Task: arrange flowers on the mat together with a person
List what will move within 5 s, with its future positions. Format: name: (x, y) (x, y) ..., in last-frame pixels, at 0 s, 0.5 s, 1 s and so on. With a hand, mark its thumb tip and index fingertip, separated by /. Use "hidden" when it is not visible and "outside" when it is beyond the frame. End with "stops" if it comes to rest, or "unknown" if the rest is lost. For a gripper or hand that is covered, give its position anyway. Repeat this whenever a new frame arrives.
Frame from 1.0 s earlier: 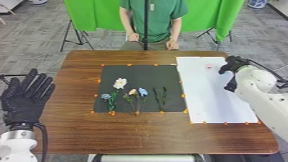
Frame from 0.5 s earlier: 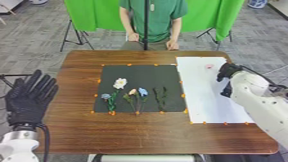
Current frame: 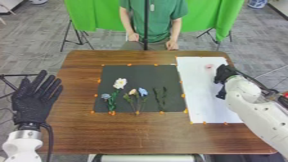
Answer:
pink flower head: (209, 67) (209, 67) (209, 67) (209, 67) (209, 67) (209, 67) hidden hidden (203, 70) (190, 80) (170, 94)
left robot hand: (26, 79)/(44, 71) (28, 79)/(47, 70) (31, 78)/(49, 70) (32, 78)/(50, 70) (31, 79)/(49, 71) (30, 78)/(48, 70) (27, 76)/(45, 68) (21, 77)/(40, 68) (17, 78)/(37, 68) stops
right robot hand: (216, 82)/(217, 74) (196, 82)/(196, 75) (176, 83)/(175, 75) (160, 84)/(158, 77) (160, 87)/(158, 76) (169, 76)/(168, 61) (185, 69)/(184, 54) (194, 79)/(199, 62) (200, 86)/(208, 68) (200, 86)/(207, 68) (197, 86)/(205, 68)
human hand on the left: (138, 37)/(135, 41) (138, 37)/(135, 41) (138, 37)/(135, 41) (138, 37)/(135, 41) (138, 37)/(135, 41) (138, 37)/(135, 41) (152, 42)/(150, 46) (187, 54)/(188, 57) (203, 65)/(205, 68) (191, 76)/(194, 79) (170, 90)/(173, 97)
human hand on the right: (167, 45)/(169, 50) (167, 45)/(169, 50) (167, 45)/(169, 50) (166, 45)/(169, 50) (166, 45)/(169, 50) (167, 45)/(169, 50) (167, 45)/(169, 49) (168, 44)/(169, 49) (168, 44)/(169, 49) outside (174, 46)/(175, 50)

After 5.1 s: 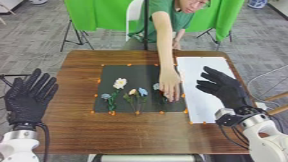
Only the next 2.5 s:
left robot hand: (19, 79)/(38, 70) (16, 78)/(37, 69) (15, 79)/(36, 69) stops
human hand on the left: (168, 92)/(171, 99) (191, 23)/(194, 25) (166, 26)/(168, 30) (156, 29)/(158, 33) stops
human hand on the right: (173, 45)/(175, 50) (167, 45)/(169, 49) (157, 32)/(154, 39) (154, 29)/(148, 35) stops

